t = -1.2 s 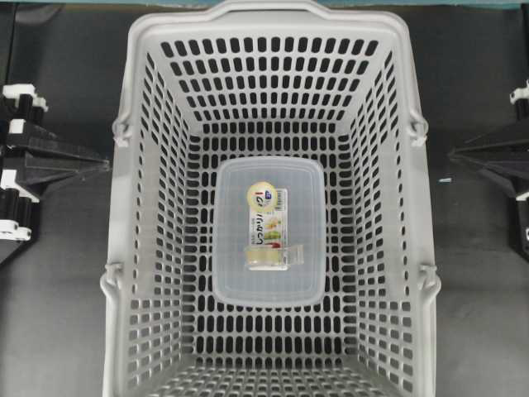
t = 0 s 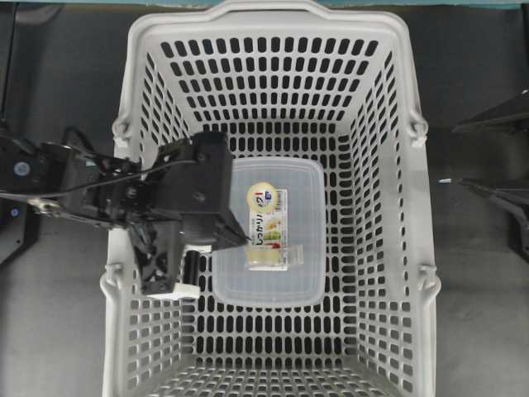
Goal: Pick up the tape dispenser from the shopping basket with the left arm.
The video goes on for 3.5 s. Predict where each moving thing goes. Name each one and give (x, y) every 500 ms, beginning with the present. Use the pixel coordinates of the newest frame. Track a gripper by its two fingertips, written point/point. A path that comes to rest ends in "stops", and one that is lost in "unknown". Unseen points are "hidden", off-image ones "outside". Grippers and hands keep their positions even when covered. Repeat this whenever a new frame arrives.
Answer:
clear tape dispenser with yellowish tape: (274, 256) (274, 256) (274, 256) (274, 253) (276, 239) (277, 226) stops
left gripper: (249, 243)/(249, 239) (255, 280)/(251, 194) (266, 281)/(264, 214) (272, 264)/(268, 228) (271, 252)/(267, 218) (270, 240)/(266, 208) stops
right gripper: (453, 130)/(456, 181) (461, 128)/(467, 180) (463, 128)/(470, 179) (467, 128)/(475, 179) stops

